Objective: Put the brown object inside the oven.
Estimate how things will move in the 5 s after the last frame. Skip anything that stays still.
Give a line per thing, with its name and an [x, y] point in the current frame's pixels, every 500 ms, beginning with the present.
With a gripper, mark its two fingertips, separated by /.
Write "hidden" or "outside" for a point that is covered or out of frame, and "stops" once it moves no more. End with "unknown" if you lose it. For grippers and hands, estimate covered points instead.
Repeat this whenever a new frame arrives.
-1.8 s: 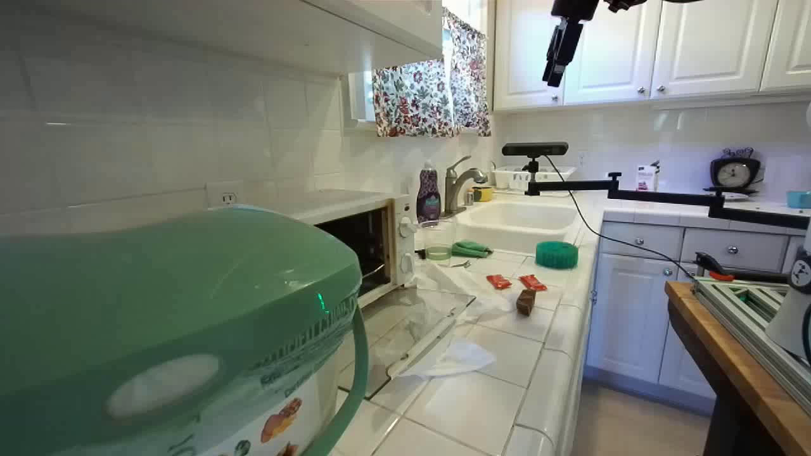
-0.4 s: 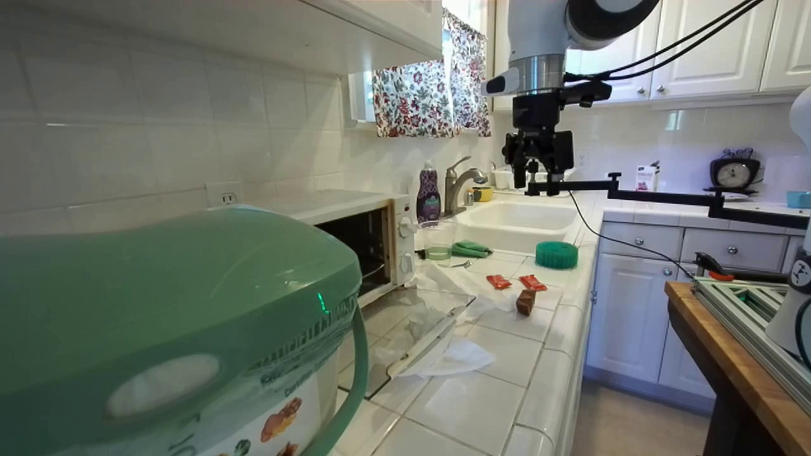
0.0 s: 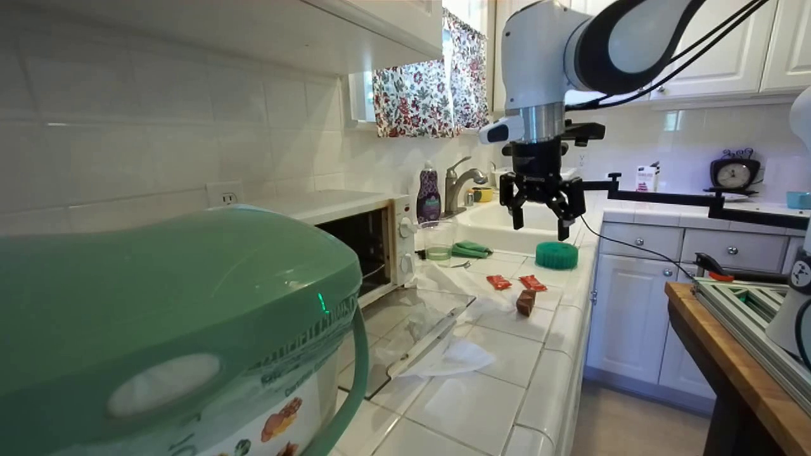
small brown object: [526, 303] [526, 303] [526, 303] [526, 303] [526, 301] [525, 299] [525, 298] [508, 256] [470, 228] [452, 238] [434, 248]
gripper: [519, 227]/[560, 238] [513, 245]/[558, 257] [508, 261]/[553, 274] [500, 284]/[545, 298] [512, 303]/[534, 309] [514, 305]/[529, 310] [515, 299]/[529, 303] [500, 259]/[515, 263] [458, 232]/[472, 236] [430, 252]/[445, 255] [425, 254]/[439, 256]

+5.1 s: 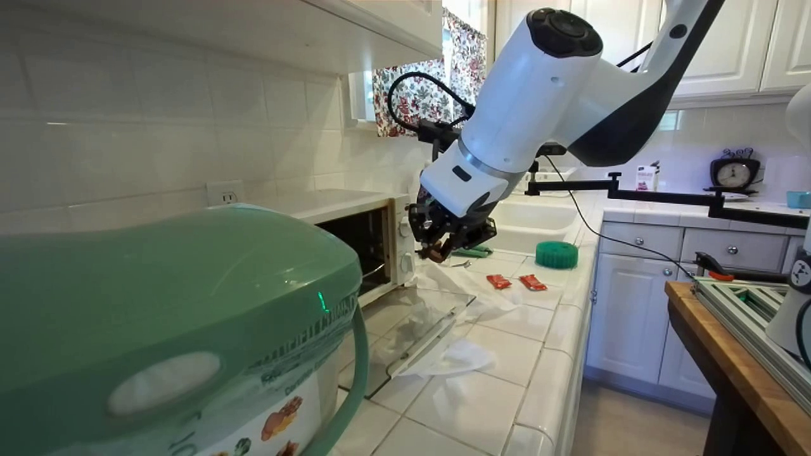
small brown object: [432, 250] [405, 256] [377, 263] hidden hidden hidden hidden hidden hidden hidden hidden
gripper: [424, 253]/[438, 255] [396, 246]/[409, 248] [370, 264]/[383, 264] [350, 262]/[362, 262] [342, 260]/[354, 259] [340, 266]/[352, 266] [337, 268]/[351, 267] [330, 267]/[357, 265] [319, 270]/[363, 269] [353, 271]/[399, 268] [380, 259]/[431, 254]

